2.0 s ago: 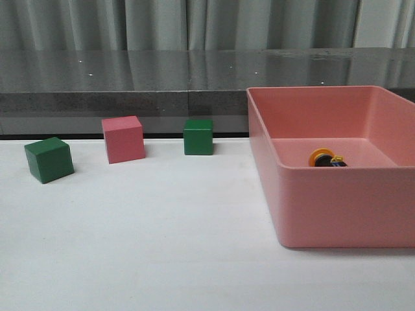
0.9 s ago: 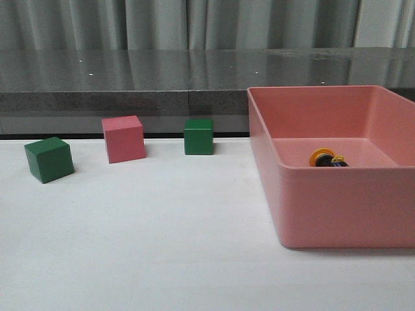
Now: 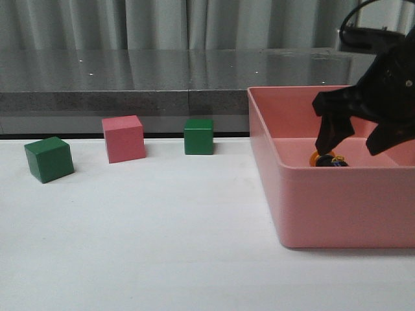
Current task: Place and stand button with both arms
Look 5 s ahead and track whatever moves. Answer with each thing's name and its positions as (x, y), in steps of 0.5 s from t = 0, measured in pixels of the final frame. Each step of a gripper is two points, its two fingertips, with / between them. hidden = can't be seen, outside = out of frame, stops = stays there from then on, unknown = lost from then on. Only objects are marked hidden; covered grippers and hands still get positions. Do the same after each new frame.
yellow-capped push button: (332, 164) (334, 164) (265, 63) (202, 121) (140, 179) (129, 193) stops
robot's right gripper: (328, 150)/(369, 152) (335, 171)/(356, 172) (266, 60)/(282, 59) (159, 138)/(166, 128) (134, 189)/(140, 177) (128, 185)/(142, 160) (211, 6)/(211, 6) outside outside stops

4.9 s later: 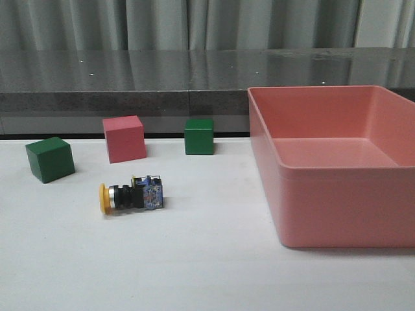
yellow-capped push button: (131, 195) (131, 195) (131, 195) (131, 195) (131, 195) (132, 195) (109, 123) (91, 137) (80, 181) (74, 176) (77, 185)
robot's left gripper: outside (15, 64)/(16, 66) (67, 93)/(79, 109) (103, 146)/(108, 169) (120, 187)/(125, 209) (132, 199)/(134, 213) (104, 125)/(105, 139) (78, 116)/(70, 129) (76, 167)/(63, 181) (69, 163)/(55, 177) (75, 159)/(54, 181)

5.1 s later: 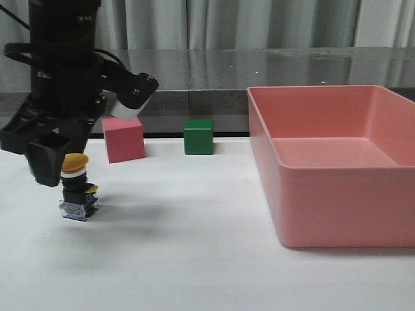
robot's left gripper: (70, 160)/(48, 181) outside outside outside outside stops

